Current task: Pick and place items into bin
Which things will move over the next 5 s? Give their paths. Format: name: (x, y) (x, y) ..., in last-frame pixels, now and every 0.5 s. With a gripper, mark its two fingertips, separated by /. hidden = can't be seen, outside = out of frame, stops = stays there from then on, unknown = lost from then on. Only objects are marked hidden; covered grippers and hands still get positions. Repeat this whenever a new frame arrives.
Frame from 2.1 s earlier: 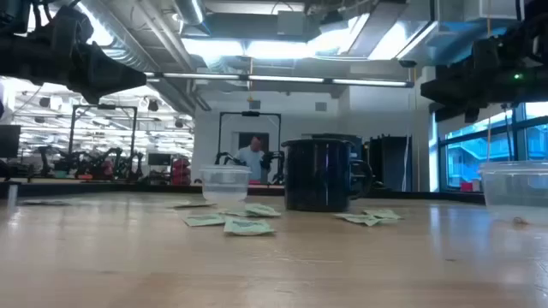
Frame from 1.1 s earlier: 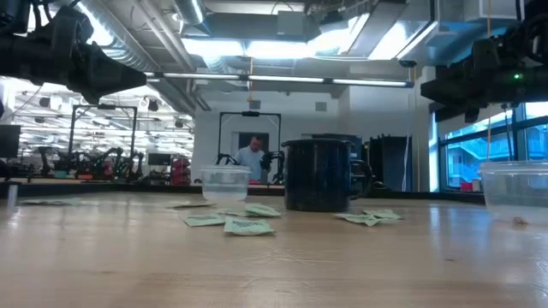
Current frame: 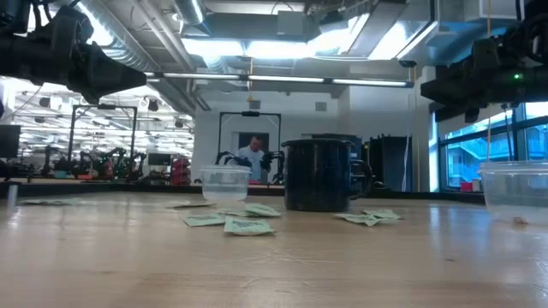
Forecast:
robot's left gripper: (146, 83)/(146, 81) (146, 83)/(146, 80) (146, 83)/(146, 81) (146, 83)/(146, 81) (146, 83)/(146, 81) (146, 84)/(146, 81) (147, 79)/(146, 76) (147, 80)/(146, 78) (139, 93)/(134, 86) (92, 148)/(89, 145) (86, 182)/(86, 183)
robot's right gripper: (423, 93)/(424, 99) (423, 93)/(424, 99) (423, 93)/(424, 99) (423, 92)/(424, 99) (424, 89)/(425, 95) (423, 97)/(425, 102) (423, 97)/(425, 103) (423, 105)/(424, 110) stops

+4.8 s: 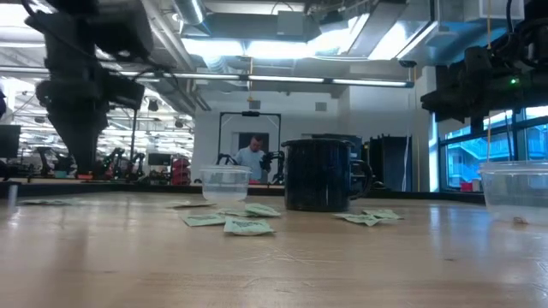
pale green packet: (47, 203) (47, 203) (52, 202) (54, 200) (108, 182) (191, 154) (233, 144) (225, 176) (225, 187) (224, 192) (224, 192)
robot's left gripper: (91, 170)/(89, 170) (77, 195)/(77, 196) (75, 206)/(75, 207) (79, 203)/(78, 204) (102, 189)/(102, 189) (208, 145)/(208, 145) (240, 134)/(240, 134) (233, 164)/(234, 164) (230, 148)/(231, 149) (197, 134)/(189, 134) (181, 175)/(167, 176)

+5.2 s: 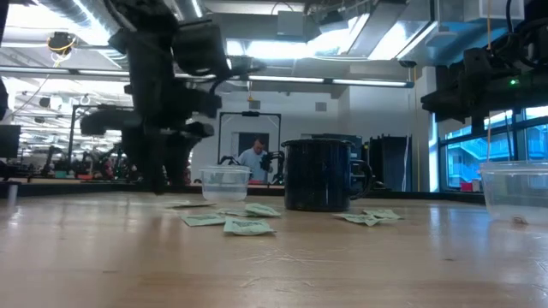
pale green packet: (192, 204) (192, 204) (192, 204) (193, 204) (196, 204) (188, 193) (203, 180) (224, 168) (225, 173) (225, 187) (225, 190)
robot's left gripper: (179, 190)/(162, 193) (175, 199)/(159, 203) (182, 197)/(166, 200) (175, 212)/(162, 214) (177, 212)/(172, 213) (168, 199)/(168, 199) (216, 126)/(216, 126) (215, 159)/(215, 159) (214, 164)/(213, 165) (216, 148)/(213, 150) (160, 114)/(143, 107)

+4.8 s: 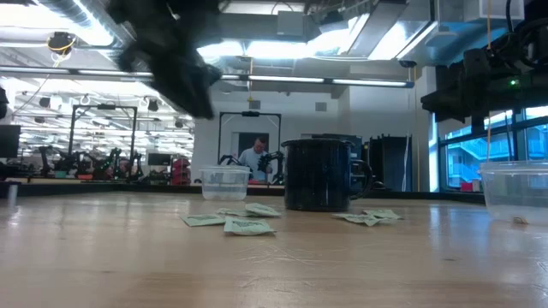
pale green packet: hidden hidden hidden hidden hidden hidden hidden hidden hidden (222, 138) (221, 171)
robot's left gripper: (209, 118)/(199, 117) (95, 128)/(71, 118) (38, 138)/outside (1, 185)/outside outside outside outside outside (123, 161)/(122, 161) (225, 129)/(225, 129) (227, 167)/(227, 167)

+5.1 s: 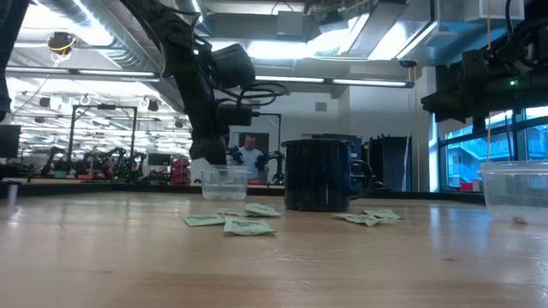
pale green packet: (204, 220) (204, 220) (204, 220) (204, 220) (204, 220) (207, 220) (210, 220) (217, 197) (226, 162) (230, 151) (226, 165)
robot's left gripper: (225, 171)/(225, 172) (232, 140)/(233, 143) (229, 108)/(220, 104) (228, 172)/(211, 173) (220, 198)/(206, 199) (215, 200)/(200, 201) (211, 227)/(197, 229) (204, 230)/(196, 231) (194, 189)/(194, 189) (226, 121)/(226, 121) (220, 156)/(220, 157)

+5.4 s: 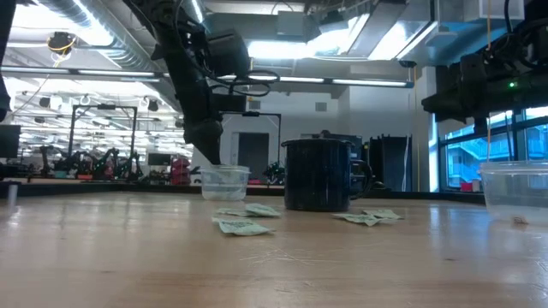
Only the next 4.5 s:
robot's left gripper: (217, 163)/(217, 164) (229, 145)/(228, 149) (246, 129)/(245, 122) (256, 166)/(261, 159) (253, 201)/(257, 194) (253, 210)/(256, 204) (254, 210)/(256, 207) (259, 206)/(260, 204) (268, 203)/(271, 198) (267, 213)/(270, 205)

